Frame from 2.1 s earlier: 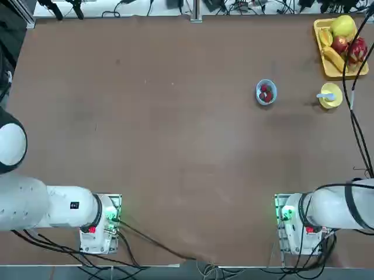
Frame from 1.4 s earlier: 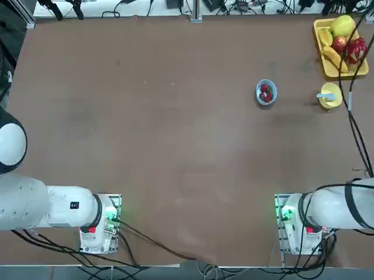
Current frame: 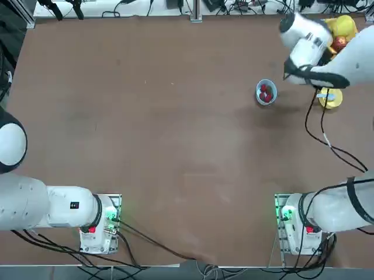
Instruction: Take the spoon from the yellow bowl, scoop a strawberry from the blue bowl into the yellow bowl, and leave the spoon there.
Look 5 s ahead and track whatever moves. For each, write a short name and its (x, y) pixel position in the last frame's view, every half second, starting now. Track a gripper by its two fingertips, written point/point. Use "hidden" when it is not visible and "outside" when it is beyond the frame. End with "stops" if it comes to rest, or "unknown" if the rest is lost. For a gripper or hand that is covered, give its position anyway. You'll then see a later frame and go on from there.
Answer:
right gripper: (316, 83)/(328, 74) (313, 93)/(318, 79) (314, 98)/(317, 85) (316, 101)/(318, 88) (317, 102)/(319, 90) (318, 102)/(320, 90) (319, 102)/(320, 91) (319, 100)/(320, 92) stops

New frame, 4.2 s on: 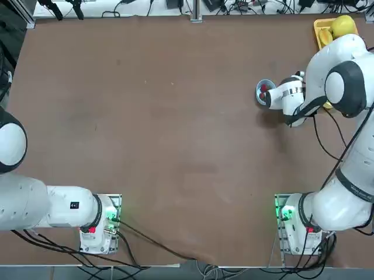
light blue spoon: hidden hidden hidden hidden hidden hidden (308, 78) (296, 74) (272, 71) (268, 76) (267, 79)
right gripper: (319, 97)/(320, 94) (319, 97)/(320, 94) (319, 97)/(320, 94) (319, 97)/(320, 94) (319, 96)/(320, 93) (319, 87)/(320, 85) (312, 76)/(314, 74) (297, 66)/(300, 66) (275, 65)/(279, 65) (271, 69)/(275, 69) (269, 73)/(273, 73)

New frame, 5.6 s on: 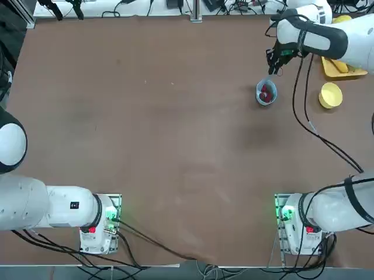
light blue spoon: (266, 80) (266, 84) (265, 86) (265, 87) (264, 88) (264, 89) (264, 89) (264, 90) (263, 90) stops
right gripper: (271, 75)/(275, 75) (271, 77)/(276, 77) (271, 79)/(275, 78) (270, 80)/(275, 79) (269, 81)/(274, 81) (269, 82)/(273, 82) (268, 83)/(272, 83) (267, 84)/(272, 84) (265, 84)/(269, 84) (262, 84)/(266, 83) (261, 83)/(265, 82)

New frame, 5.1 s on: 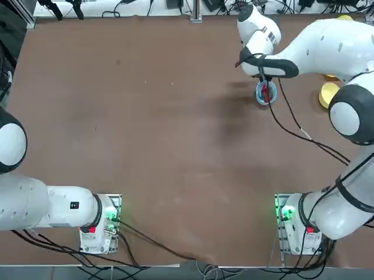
right gripper: (261, 82)/(265, 82) (261, 83)/(264, 82) (260, 84)/(264, 83) (260, 85)/(263, 84) (260, 87)/(263, 85) (259, 87)/(261, 85) (257, 87)/(259, 85) (256, 87)/(257, 85) stops

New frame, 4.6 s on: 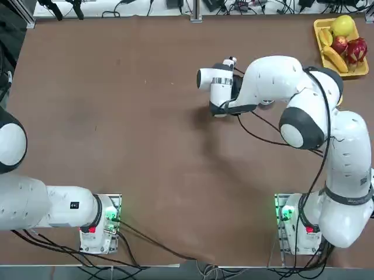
right gripper: (255, 89)/(257, 87) (255, 90)/(256, 87) (254, 91)/(255, 88) (254, 91)/(255, 88) (254, 92)/(255, 89) (254, 91)/(255, 88) (259, 83)/(260, 80) (264, 75)/(265, 72) (276, 72)/(278, 69) (297, 73)/(299, 71) (318, 75)/(320, 72)

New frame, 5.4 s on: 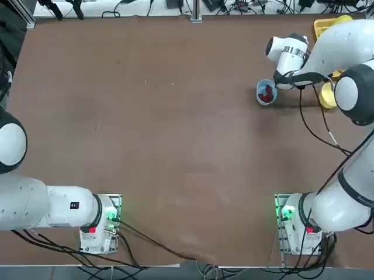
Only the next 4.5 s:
light blue spoon: (330, 82) (326, 82) (325, 81) hidden hidden hidden hidden hidden hidden (325, 96)
red strawberry: (335, 83) hidden hidden hidden hidden hidden hidden hidden hidden (330, 90)
right gripper: (323, 76)/(325, 73) (320, 78)/(321, 75) (319, 76)/(321, 74) (319, 81)/(321, 78) (318, 85)/(320, 82) (316, 89)/(321, 83) (311, 89)/(322, 78) (306, 80)/(322, 67) (305, 66)/(323, 55) (303, 51)/(324, 42)

